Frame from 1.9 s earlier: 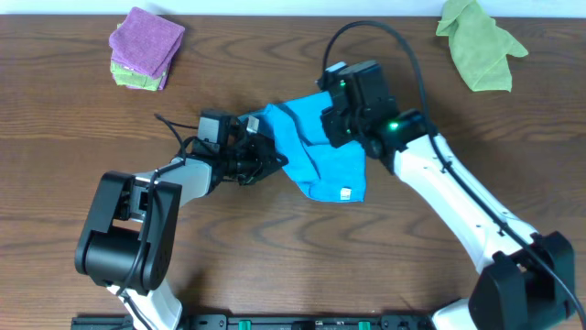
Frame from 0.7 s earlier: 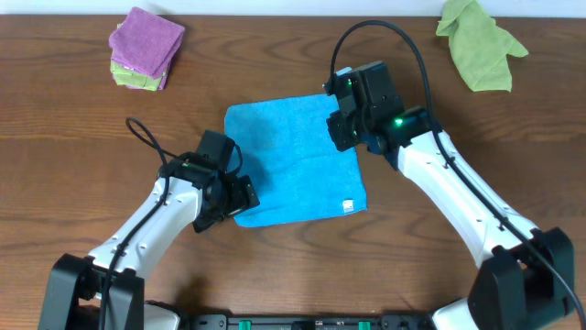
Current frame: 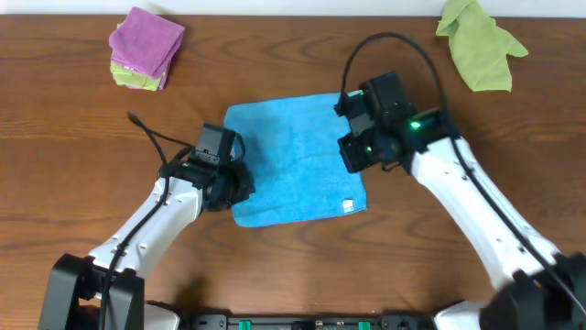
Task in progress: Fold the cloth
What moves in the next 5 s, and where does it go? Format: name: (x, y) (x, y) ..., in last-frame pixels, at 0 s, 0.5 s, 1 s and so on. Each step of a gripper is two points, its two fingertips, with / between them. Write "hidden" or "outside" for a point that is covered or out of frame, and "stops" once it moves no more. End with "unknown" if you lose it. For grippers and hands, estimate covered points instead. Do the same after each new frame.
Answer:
blue cloth: (293, 159) (293, 159) (293, 159) (293, 159) (293, 159) (293, 160) (292, 150) (290, 137) (286, 125) stops
robot's left gripper: (247, 190)/(248, 189) (230, 202)/(255, 191) (235, 230)/(255, 218) (233, 220)/(252, 209) (234, 223)/(252, 213) (243, 220)/(250, 216) (251, 213)/(251, 213) (240, 162)/(240, 161) (235, 110)/(236, 109) (232, 119)/(232, 119) (221, 130)/(248, 107)
robot's right gripper: (347, 152)/(347, 152) (368, 191)/(382, 190) (366, 207)/(380, 206) (362, 207)/(376, 206) (359, 210)/(372, 210) (362, 208)/(367, 208) (360, 210)/(360, 210) (356, 154)/(356, 154) (342, 105)/(342, 105) (343, 115)/(343, 115) (336, 119)/(353, 122)

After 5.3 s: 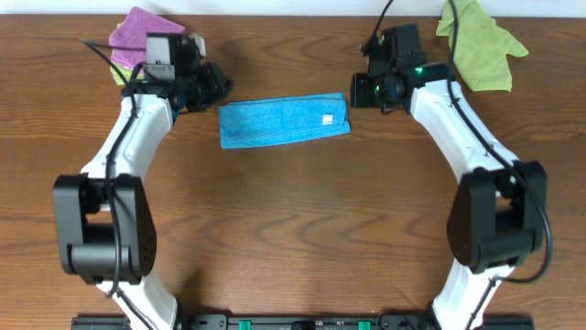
blue cloth: (285, 121) (285, 121) (285, 121) (283, 132) (283, 133) (283, 134) (283, 134) (284, 134) (333, 130) (322, 129) (320, 130)
robot's left gripper: (231, 81)/(232, 81) (242, 112)/(243, 112) (240, 121)/(241, 121) (239, 129)/(240, 129) (239, 129)/(240, 129) (239, 129)/(240, 129) (240, 129)/(240, 129) (241, 129)/(241, 128) (216, 79)/(217, 78) (201, 85)/(202, 85) (189, 90)/(202, 85)
robot's right gripper: (353, 90)/(353, 90) (339, 102)/(339, 102) (335, 110)/(335, 110) (336, 139)/(336, 139) (346, 114)/(377, 112) (352, 133)/(372, 139) (335, 135)/(354, 142) (336, 140)/(336, 140) (390, 108)/(390, 108) (323, 128)/(323, 128) (280, 143)/(308, 134)

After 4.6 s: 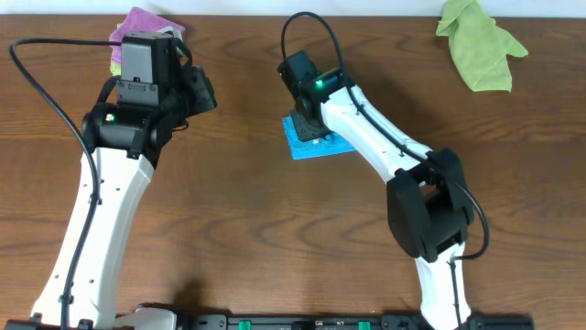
blue cloth: (320, 129) (320, 130) (320, 130) (320, 130) (314, 132) (297, 117) (272, 80) (230, 34) (160, 16) (143, 31) (143, 45)
robot's left gripper: (201, 86)/(202, 85) (188, 97)/(221, 85) (268, 130)/(291, 114) (284, 142)/(307, 126) (281, 142)/(305, 128) (288, 151)/(303, 139) (289, 144)/(290, 143) (199, 7)/(199, 7) (142, 10)/(142, 10) (141, 39)/(142, 39) (131, 76)/(141, 40)
robot's right gripper: (317, 127)/(317, 127) (300, 128)/(305, 127) (360, 96)/(360, 96) (351, 124)/(351, 124) (340, 124)/(340, 124) (330, 125)/(330, 125) (330, 127)/(330, 127) (354, 108)/(354, 108) stops

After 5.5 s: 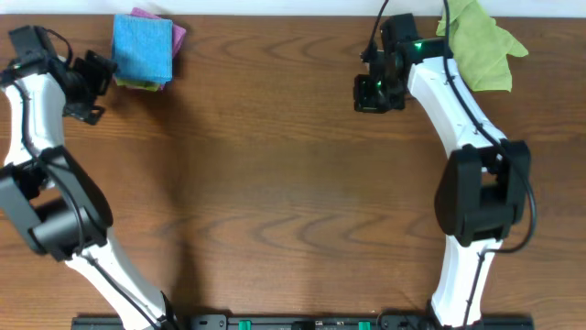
robot's left gripper: (101, 105)/(116, 68) (32, 102)/(69, 63) (76, 186)/(139, 170) (100, 268)/(157, 257) (101, 270)/(158, 260) (119, 229)/(170, 219) (151, 213)/(192, 204) stops
robot's right gripper: (359, 107)/(359, 107) (396, 86)/(396, 86) (466, 184)/(466, 184) (440, 265)/(501, 253) (439, 270)/(500, 258) (438, 270)/(499, 258) (438, 270)/(499, 258) (438, 270)/(499, 258) (439, 270)/(499, 258) (446, 223)/(507, 223) (415, 232)/(463, 233)

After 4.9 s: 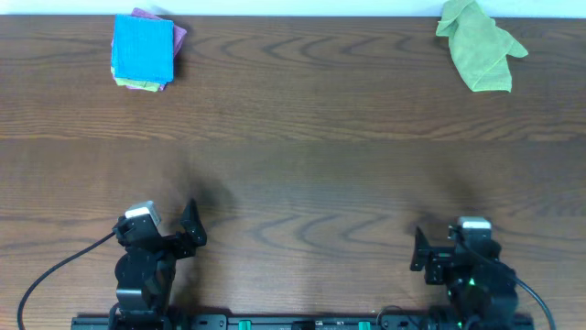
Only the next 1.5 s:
robot's right gripper: (418, 229)/(468, 230) (409, 234)/(456, 235) stops

